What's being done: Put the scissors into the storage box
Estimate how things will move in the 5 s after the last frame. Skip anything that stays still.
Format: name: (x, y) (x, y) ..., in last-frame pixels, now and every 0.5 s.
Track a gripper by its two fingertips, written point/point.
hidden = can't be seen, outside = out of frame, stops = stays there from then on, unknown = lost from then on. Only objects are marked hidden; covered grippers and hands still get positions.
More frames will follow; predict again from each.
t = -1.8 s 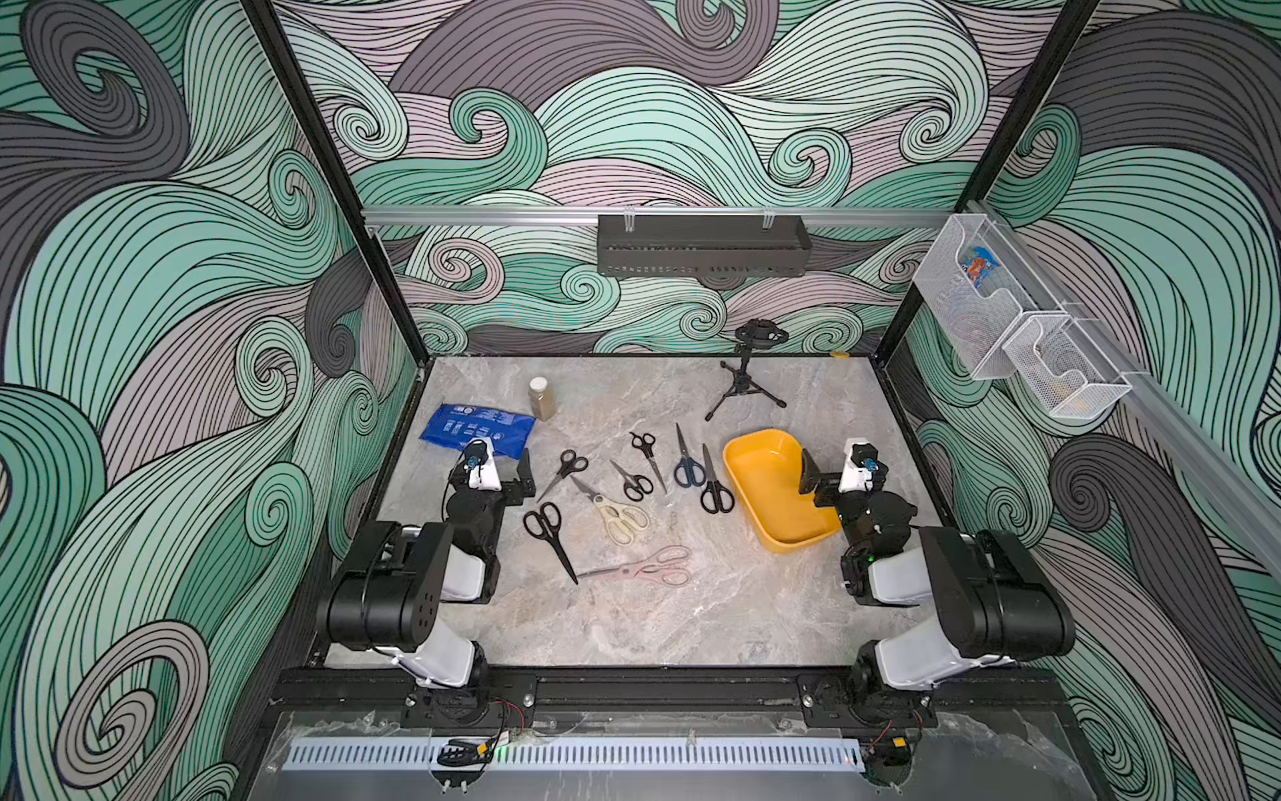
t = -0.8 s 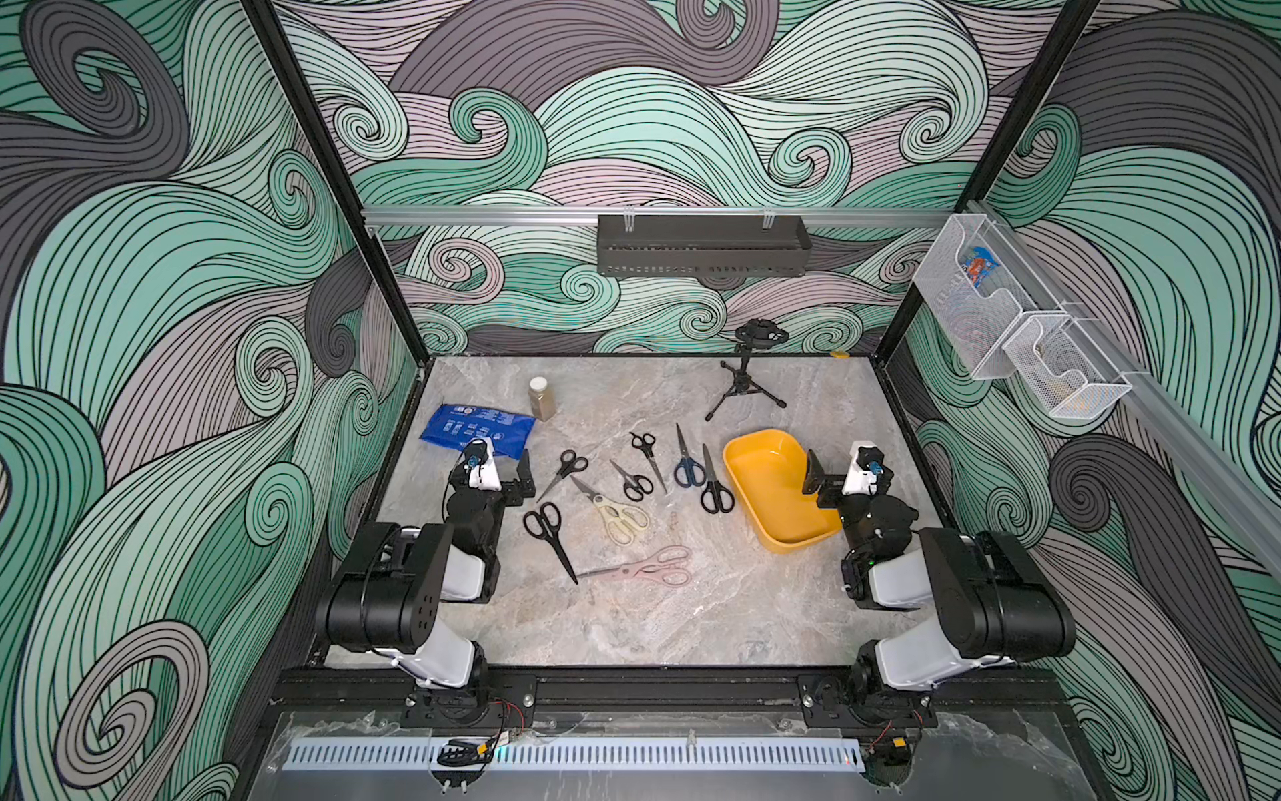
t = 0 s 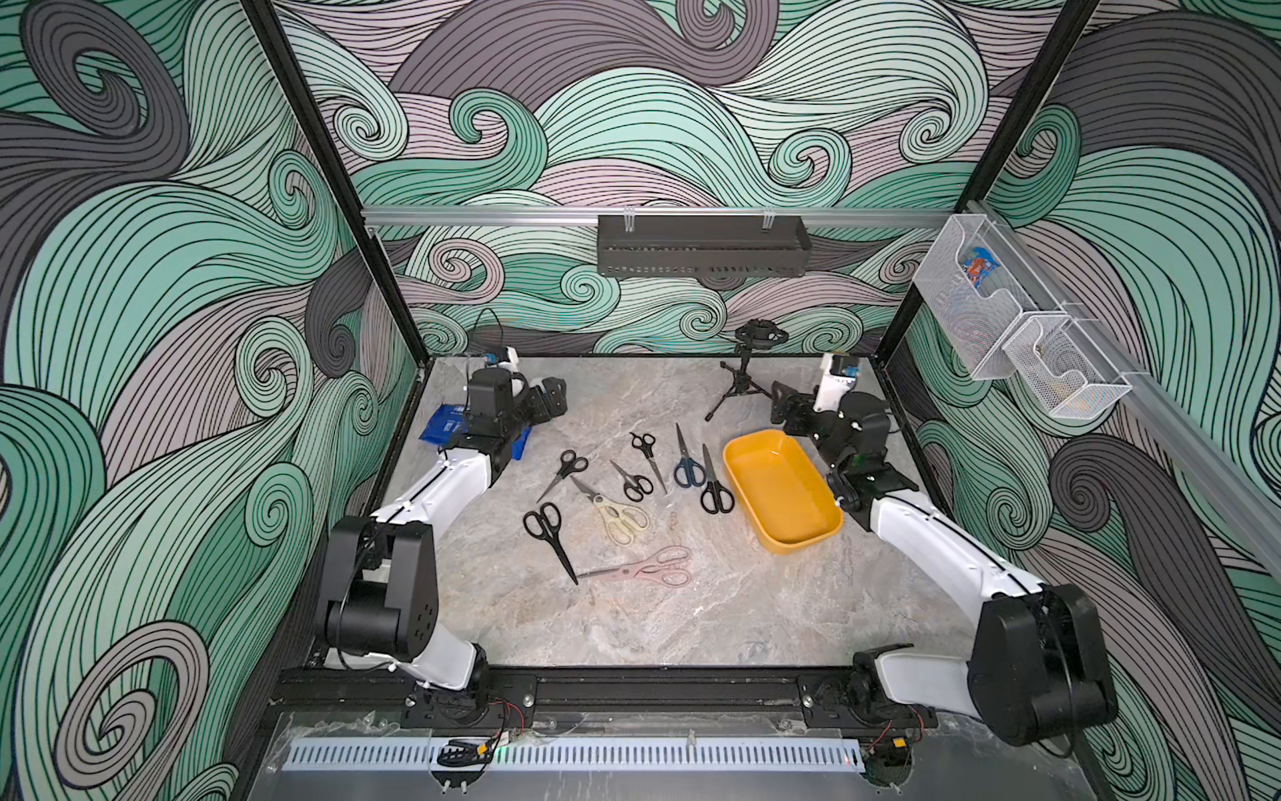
black-handled scissors with silver blades: (715, 485) (715, 485) (715, 485) (715, 485) (715, 485) (715, 485) (715, 460) (747, 449) (777, 470) (779, 493) (778, 501)
left gripper: (532, 384)/(562, 384) (564, 424)/(582, 440) (574, 437)/(587, 459) (572, 435)/(584, 456) stops
right gripper: (773, 415)/(779, 382) (717, 476)/(738, 471) (696, 498)/(725, 501) (693, 503)/(725, 502) (693, 506)/(723, 503) (697, 507)/(718, 503) (695, 482)/(712, 479) (728, 471)/(744, 469) (761, 491)/(777, 489) (763, 512)/(781, 509) (759, 507)/(785, 503)

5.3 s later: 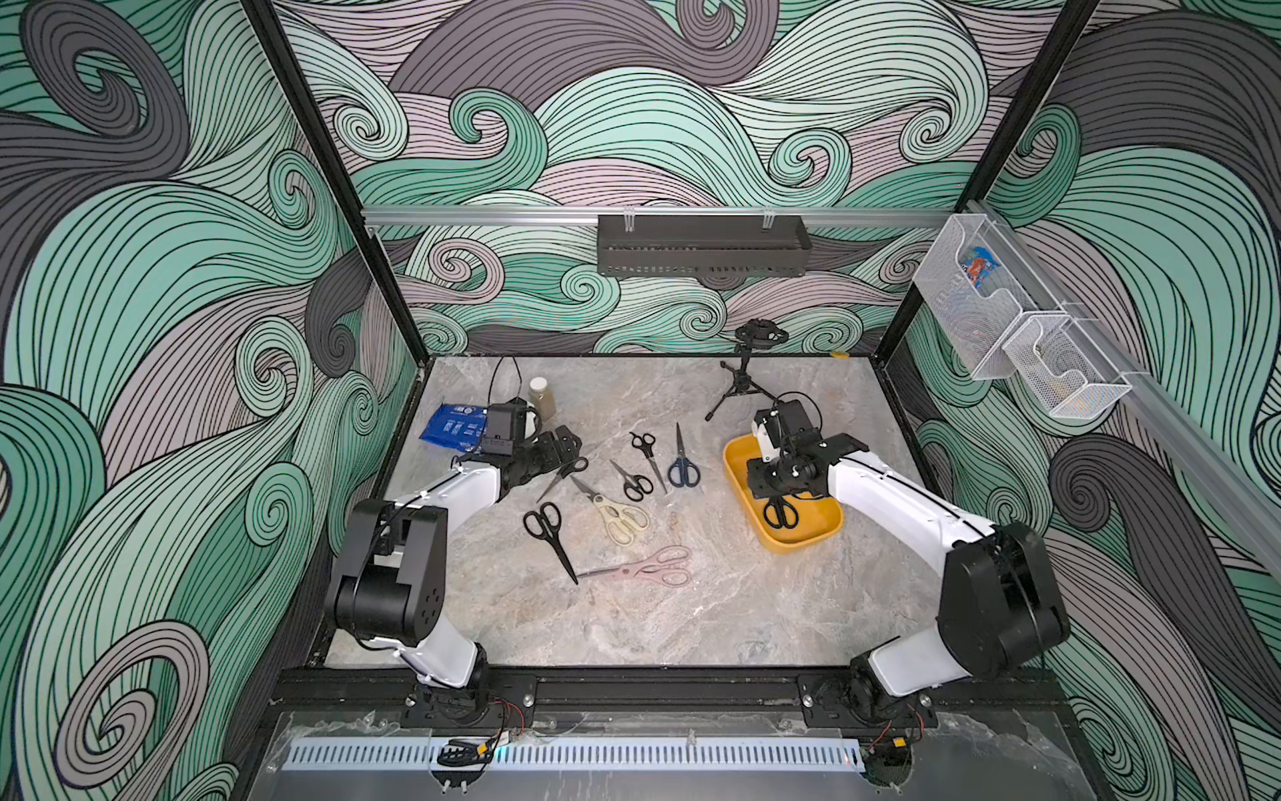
right gripper: (755, 493)/(785, 491) (689, 535)/(707, 523) (677, 547)/(697, 535) (669, 557)/(688, 545) (669, 561)/(686, 549) (665, 559)/(680, 549) (670, 559)/(685, 548) (679, 559)/(695, 546) (681, 559)/(697, 545) (666, 562)/(683, 546) (651, 566)/(667, 549)

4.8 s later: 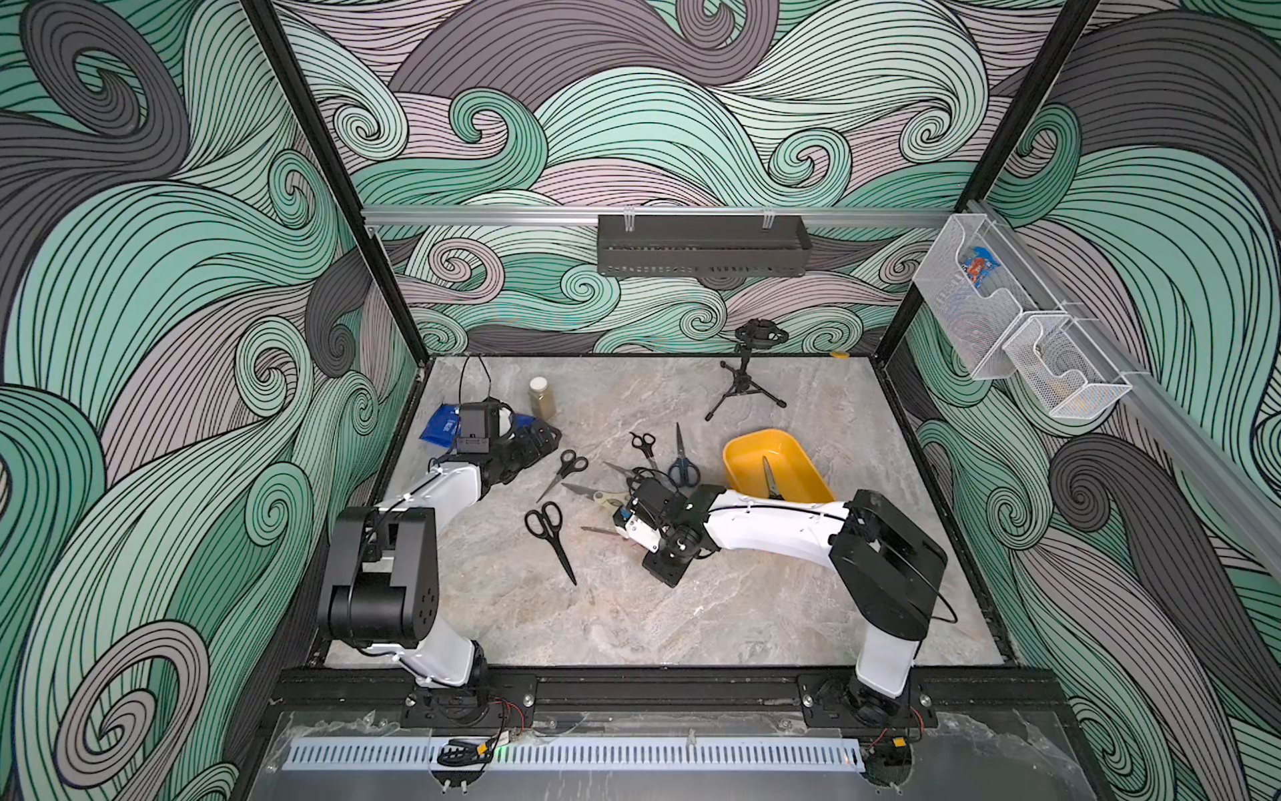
pink scissors: (640, 543) (638, 543) (637, 543) (619, 515) (703, 436) (756, 455) (785, 485) (792, 500) stops
left gripper: (544, 423)/(560, 439) (544, 423)/(560, 439) (544, 423)/(560, 439) (529, 414)/(545, 430) (526, 409)/(544, 423) (562, 427)/(582, 442) (584, 439)/(605, 455) stops
right gripper: (653, 567)/(670, 549) (649, 564)/(663, 550) (647, 561)/(657, 551) (653, 543)/(664, 533) (717, 480)/(729, 472) (757, 490)/(770, 484) (778, 509)/(790, 503) (773, 511)/(795, 506) (743, 483)/(770, 480) (700, 471)/(725, 471) (683, 475)/(706, 475)

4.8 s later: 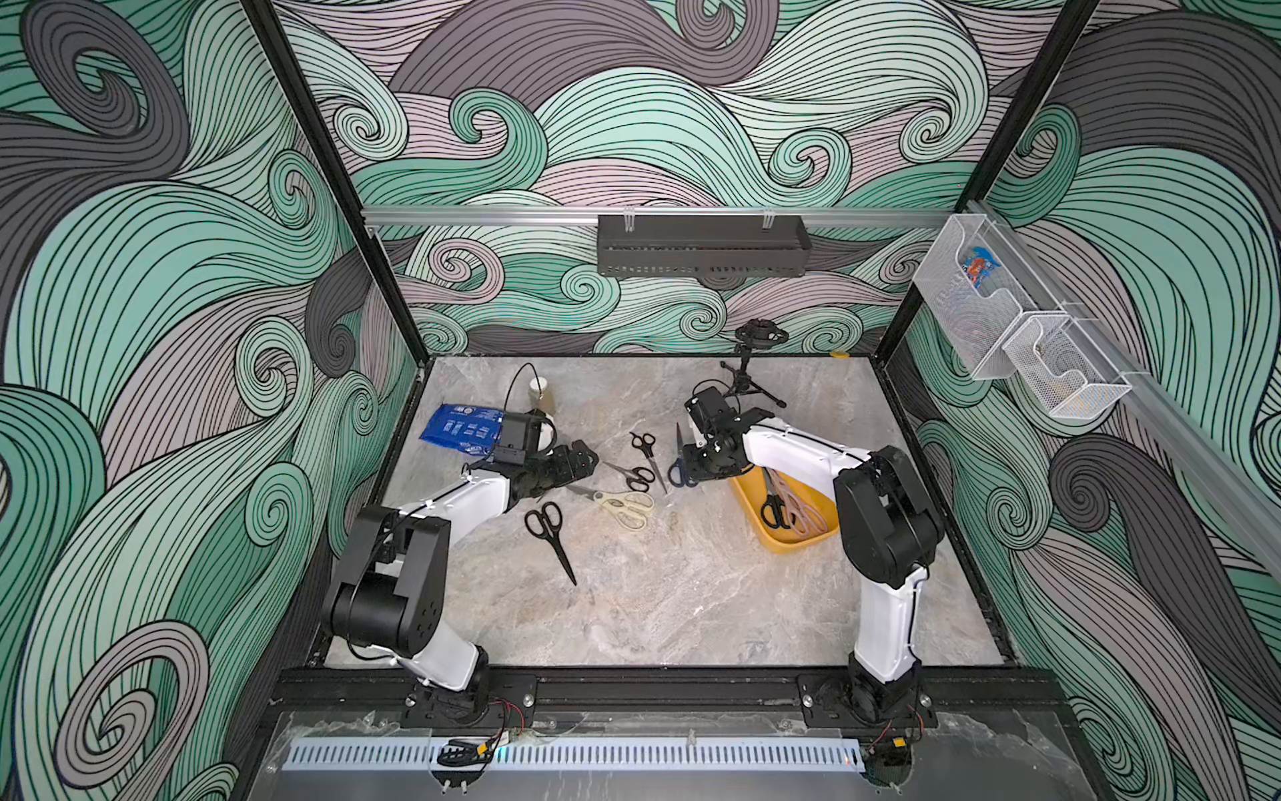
blue-handled scissors: (683, 463) (682, 463) (681, 464) (680, 465) (680, 465) (680, 448) (703, 436) (760, 447) (774, 485) (772, 494) (771, 497)
right gripper: (683, 475)/(707, 475) (683, 475)/(704, 475) (683, 476)/(702, 475) (684, 477)/(698, 475) (685, 477)/(695, 475) (685, 462)/(695, 460) (707, 452)/(717, 450) (763, 465)/(773, 463) (774, 500)/(784, 498) (771, 507)/(785, 505) (759, 497)/(780, 494)

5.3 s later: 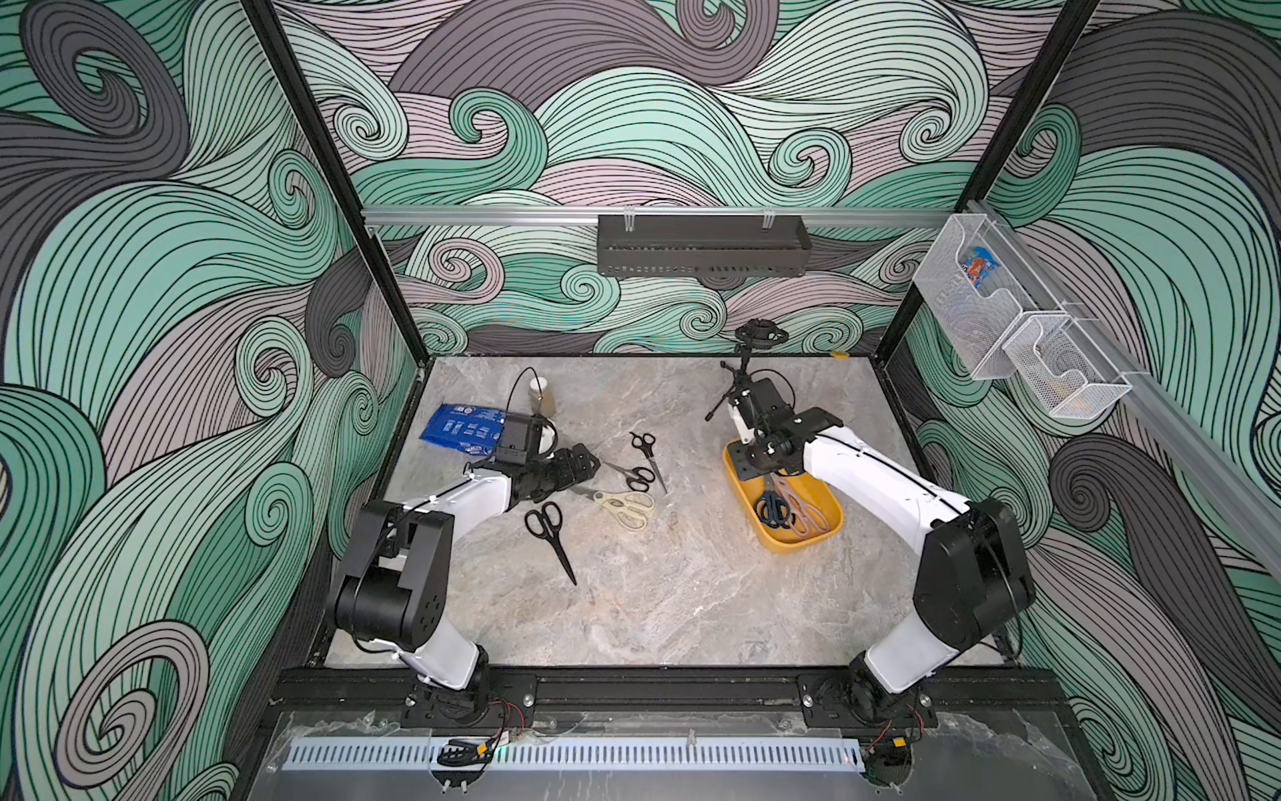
cream-handled scissors: (614, 505) (614, 505) (614, 505) (614, 505) (613, 505) (624, 503) (644, 499) (665, 496) (724, 475) (775, 479) (779, 497)
left gripper: (580, 445)/(598, 463) (552, 435)/(570, 451) (532, 443)/(550, 457) (529, 443)/(547, 455) (528, 443)/(545, 455) (528, 443)/(544, 455) (526, 444)/(543, 456) (525, 444)/(543, 456) (549, 443)/(567, 458) (611, 451)/(628, 471) (602, 455)/(616, 475)
right gripper: (739, 473)/(763, 469) (650, 513)/(667, 499) (633, 517)/(650, 501) (621, 525)/(639, 509) (616, 524)/(630, 511) (627, 521)/(638, 510) (647, 519)/(657, 510) (667, 517)/(677, 509) (720, 493)/(731, 488) (771, 497)/(783, 493) (770, 517)/(783, 511)

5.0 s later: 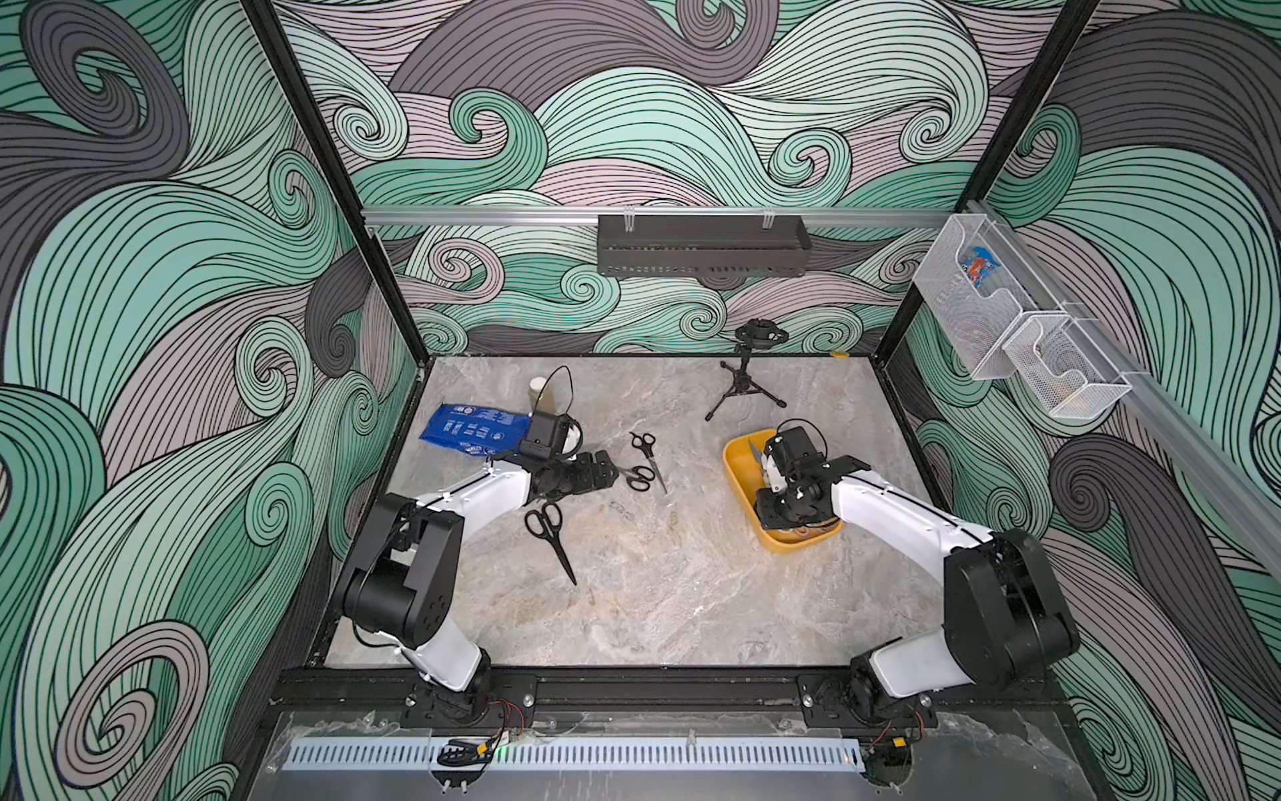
small black scissors: hidden hidden (566, 471) (566, 471) (566, 472) (564, 475) (564, 473) (566, 469) (580, 449) (618, 473) (640, 489)
left gripper: (602, 455)/(617, 475) (595, 455)/(605, 474) (567, 445)/(583, 445) (559, 450)/(575, 448) (558, 457)/(574, 454) (560, 463)/(574, 459) (560, 463)/(570, 459) (562, 459)/(572, 455) (575, 438)/(584, 435) (610, 453)/(614, 461) (634, 467)/(638, 477)
right gripper: (771, 517)/(783, 511) (765, 513)/(788, 507) (755, 473)/(781, 471) (747, 473)/(773, 472) (747, 474)/(773, 474) (747, 475)/(773, 475) (747, 475)/(773, 475) (747, 475)/(773, 475) (725, 468)/(750, 477) (679, 453)/(707, 479) (657, 465)/(687, 489)

